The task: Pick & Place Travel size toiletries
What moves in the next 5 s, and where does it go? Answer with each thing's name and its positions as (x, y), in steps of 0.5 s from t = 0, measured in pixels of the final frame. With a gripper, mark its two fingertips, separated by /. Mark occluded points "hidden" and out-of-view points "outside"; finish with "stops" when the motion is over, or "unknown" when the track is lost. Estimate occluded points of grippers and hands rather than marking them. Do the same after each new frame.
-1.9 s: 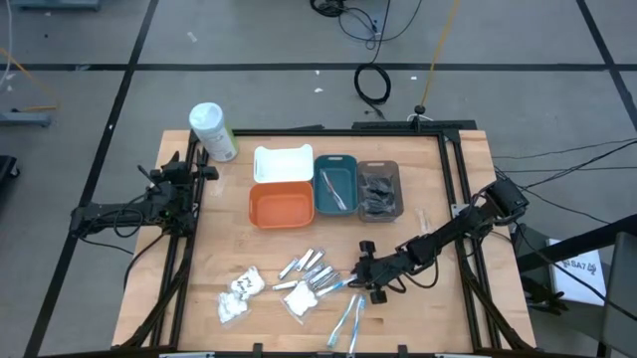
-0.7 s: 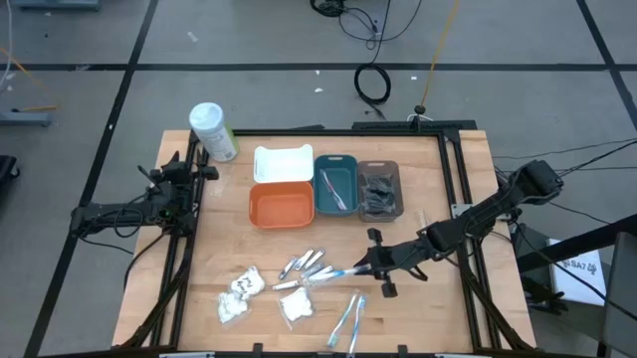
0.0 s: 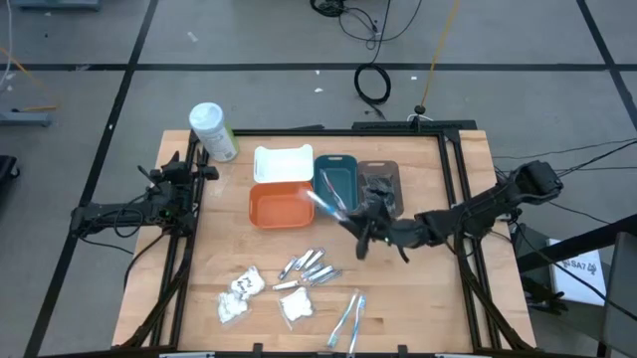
blue wrapped toothbrush: (327, 207) (332, 179) (335, 177) (334, 186) stops
blue wrapped toothbrush: (356, 325) (356, 325) (356, 325) (356, 325) (356, 325) (356, 325) (358, 321) (359, 316) (360, 312) (361, 313) (360, 304)
green wrapped toothbrush: (342, 320) (342, 320) (342, 320) (342, 320) (342, 320) (342, 320) (342, 312) (342, 305) (342, 298) stops
robot's right gripper: (339, 219)/(341, 216) (338, 189)/(341, 187) (342, 187)/(345, 184) (340, 189)/(347, 183) (327, 231)/(328, 221) (353, 303)/(346, 292) (348, 322)/(343, 309) (348, 312)/(343, 301) (350, 276)/(349, 266) (356, 314)/(352, 302) (358, 309)/(354, 297)

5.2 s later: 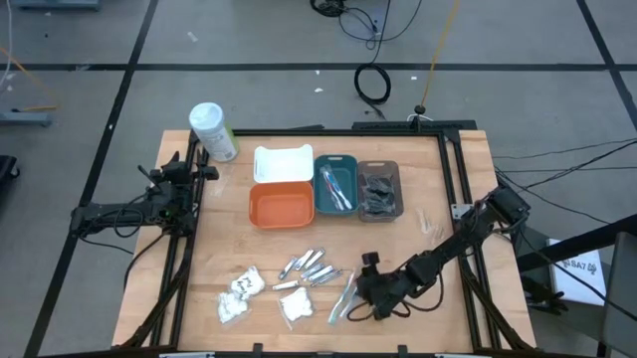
blue wrapped toothbrush: (358, 297) (366, 291) (375, 296) (372, 298) (366, 300) (360, 301) (340, 283) (323, 245) (320, 198) (329, 185) (335, 176)
robot's right gripper: (355, 293)/(354, 281) (367, 292)/(367, 282) (370, 301)/(367, 290) (368, 295)/(366, 288) (366, 298)/(366, 296) (364, 303)/(363, 301) (337, 298)/(337, 296) (315, 245)/(315, 244) (321, 185)/(322, 184) (336, 174)/(336, 174) (338, 177)/(340, 176)

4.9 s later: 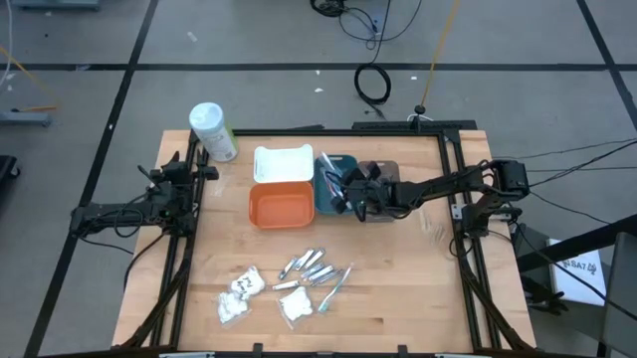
green wrapped toothbrush: (335, 289) (335, 289) (335, 289) (335, 289) (335, 289) (335, 289) (342, 292) (346, 297) (346, 298) (342, 289) (336, 275)
robot's right gripper: (338, 177)/(340, 175) (337, 179)/(341, 174) (332, 185)/(337, 179) (315, 212)/(316, 205) (332, 291)/(327, 278) (336, 299)/(331, 285) (352, 294)/(348, 281) (361, 302)/(357, 289) (355, 294)/(353, 285) (351, 291)/(351, 290) (341, 285)/(341, 284)

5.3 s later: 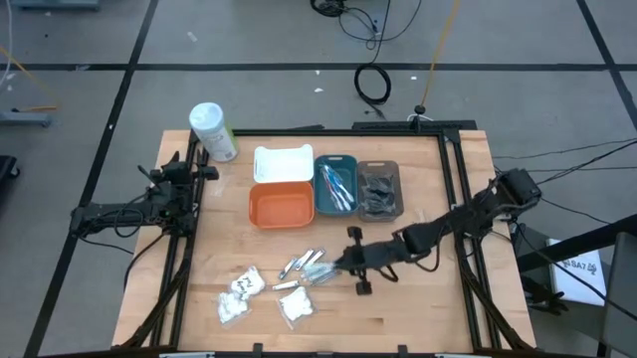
green wrapped toothbrush: (332, 266) (326, 214) (333, 192) (338, 177) (337, 184) stops
robot's right gripper: (331, 264)/(331, 261) (319, 202)/(320, 200) (336, 175)/(337, 175) (338, 177)/(339, 176) (336, 178)/(341, 174) (333, 196)/(332, 191) (387, 254)/(377, 245) (401, 239)/(395, 228) (389, 218)/(389, 207) stops

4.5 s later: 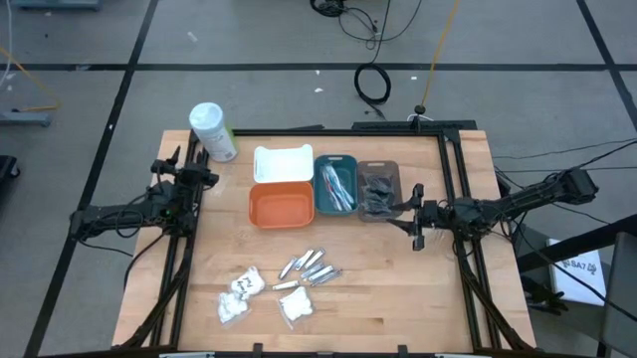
printed bag of cotton balls: (247, 283) (247, 283) (247, 283) (247, 283) (247, 283) (247, 283) (247, 283) (254, 282) (259, 276) (272, 249) (280, 191)
robot's left gripper: (180, 145)/(199, 151) (180, 145)/(199, 151) (189, 143)/(207, 150) (235, 162)/(241, 175) (251, 190)/(250, 202) (252, 229)/(252, 243) (240, 275)/(248, 290) (242, 276)/(250, 291) (256, 275)/(258, 280) (273, 258)/(274, 259) (276, 183)/(278, 186)

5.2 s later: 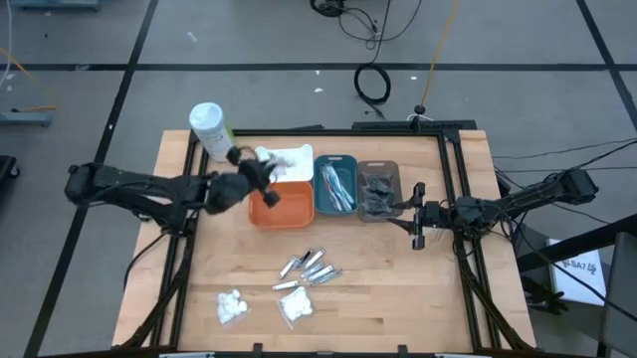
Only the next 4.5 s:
bag of cotton balls: (232, 307) (232, 307) (232, 307) (232, 307) (232, 307) (234, 303) (236, 299) (246, 267) (257, 228) (268, 189)
robot's left gripper: (275, 158)/(277, 160) (279, 147)/(281, 149) (280, 151)/(288, 161) (268, 186)/(275, 203) (236, 265)/(242, 281) (217, 296)/(229, 309) (222, 290)/(234, 303) (242, 283)/(246, 288) (262, 272)/(263, 273) (271, 189)/(273, 192)

